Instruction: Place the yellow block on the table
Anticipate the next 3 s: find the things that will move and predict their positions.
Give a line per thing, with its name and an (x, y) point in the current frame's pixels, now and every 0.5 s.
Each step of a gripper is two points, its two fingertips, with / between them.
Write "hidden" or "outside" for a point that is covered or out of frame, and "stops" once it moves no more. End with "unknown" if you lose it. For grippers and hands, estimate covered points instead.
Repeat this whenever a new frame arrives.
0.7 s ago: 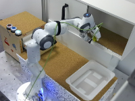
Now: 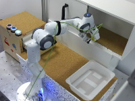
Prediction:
yellow block: (94, 39) (91, 38) (83, 42) (73, 47) (68, 53) (66, 57) (64, 60)
gripper: (96, 38)/(92, 35) (93, 37)/(92, 35) (85, 39)/(83, 37) (74, 46)/(73, 45) (68, 53)/(66, 52) (67, 58)/(64, 56) (66, 59)/(64, 58)

